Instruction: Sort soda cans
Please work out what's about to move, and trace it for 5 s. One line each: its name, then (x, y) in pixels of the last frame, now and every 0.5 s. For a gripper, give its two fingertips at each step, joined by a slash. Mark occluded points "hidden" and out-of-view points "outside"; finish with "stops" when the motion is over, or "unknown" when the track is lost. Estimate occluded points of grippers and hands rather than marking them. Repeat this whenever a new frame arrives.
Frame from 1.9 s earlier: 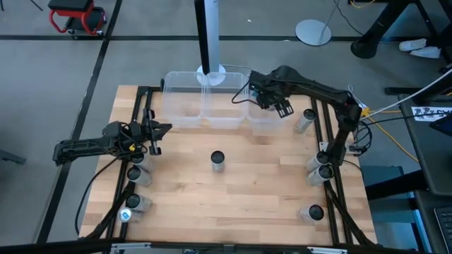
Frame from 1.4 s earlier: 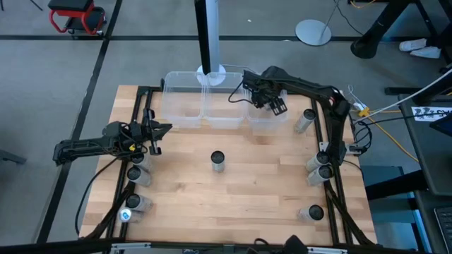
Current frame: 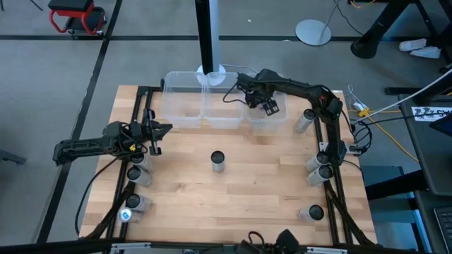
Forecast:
robot's left gripper: (172, 125)/(172, 126) (172, 125)/(172, 126) (173, 125)/(173, 126) (170, 116)/(172, 127) (184, 111)/(186, 125) (179, 153)/(175, 165) (154, 193)/(155, 203) (126, 215)/(131, 223) (115, 213)/(120, 222) (113, 205)/(121, 216) (115, 202)/(127, 218)
robot's right gripper: (270, 104)/(265, 94) (274, 102)/(267, 88) (264, 101)/(254, 88) (241, 106)/(228, 95) (244, 112)/(231, 101) (250, 126)/(238, 116) (263, 139)/(254, 130) (263, 142)/(255, 132) stops

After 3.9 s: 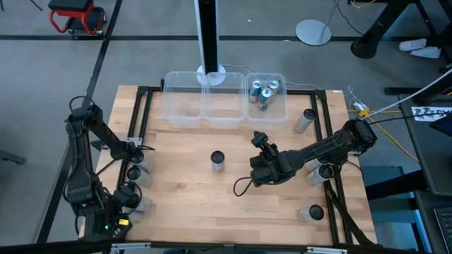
silver soda can: (131, 215) (131, 215) (131, 215) (131, 215) hidden hidden hidden (148, 236) (168, 217) hidden hidden
robot's left gripper: (117, 214)/(122, 223) (114, 206)/(121, 215) (114, 202)/(126, 218) (119, 205)/(130, 221) (123, 208)/(133, 224) (126, 211)/(133, 224) (130, 219)/(135, 229) (140, 221)/(144, 232) (160, 206)/(162, 219) (186, 175)/(188, 187) (192, 177)/(192, 189)
robot's right gripper: (262, 141)/(255, 132) (261, 141)/(254, 132) (261, 142)/(253, 133) (261, 142)/(253, 133) (261, 142)/(253, 133) (261, 142)/(253, 133) (261, 142)/(253, 133) (261, 143)/(253, 133) (263, 143)/(254, 134) (264, 146)/(255, 137) (264, 150)/(256, 141)

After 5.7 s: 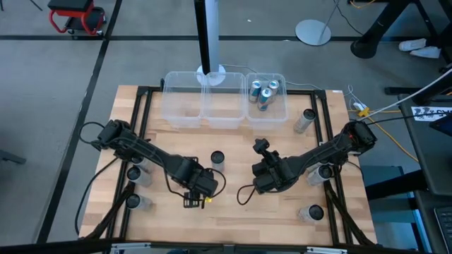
robot's left gripper: (196, 178)/(196, 192) (190, 172)/(189, 189) (176, 153)/(177, 173) (171, 150)/(174, 168) stops
robot's right gripper: (264, 150)/(256, 141) (264, 150)/(257, 141) (262, 159)/(254, 148) (236, 180)/(226, 167) (209, 191)/(200, 177) (196, 193)/(185, 180) (196, 192)/(187, 177) (196, 192)/(188, 177) (195, 197)/(186, 182) (194, 198)/(186, 189) (194, 192)/(185, 184)

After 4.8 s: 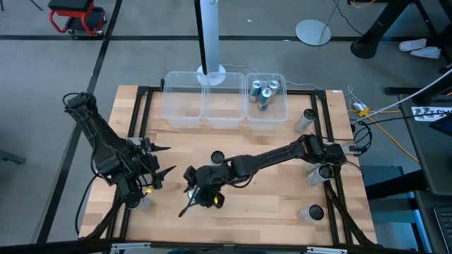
silver soda can: (194, 193) (202, 176) (235, 132) (272, 89) (261, 90) (255, 95) (254, 97) (253, 100) (253, 107) (252, 109) (256, 105)
robot's right gripper: (193, 199)/(185, 191) (200, 179)/(191, 170) (232, 133)/(227, 122) (257, 102)/(253, 91) (261, 97)/(257, 86) (252, 99)/(251, 87) (249, 100)/(248, 89) (246, 100)/(246, 89) (249, 110)/(248, 99) (248, 109)/(248, 99) (250, 104)/(251, 93)

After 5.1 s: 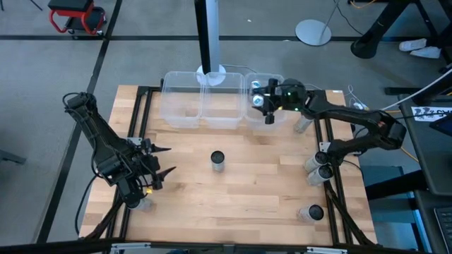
silver soda can: (257, 104) (262, 102) (267, 101) (268, 104) (265, 103) (262, 103) (258, 104) (255, 105) stops
robot's right gripper: (252, 105)/(253, 93) (258, 110)/(258, 99) (262, 102)/(264, 92) (264, 105)/(266, 95) (260, 101)/(262, 91) (253, 100)/(256, 90) (251, 104)/(253, 94) (250, 105)/(252, 95) (250, 106)/(253, 94) (252, 99)/(255, 85) (260, 99)/(263, 83)

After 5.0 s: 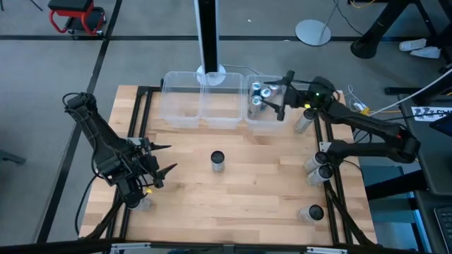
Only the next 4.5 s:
robot's right gripper: (260, 99)/(263, 83) (265, 114)/(266, 97) (259, 148)/(255, 133) (262, 160)/(256, 146) (280, 189)/(273, 173) (297, 214)/(294, 196) (310, 221)/(309, 204) (315, 222)/(314, 205) stops

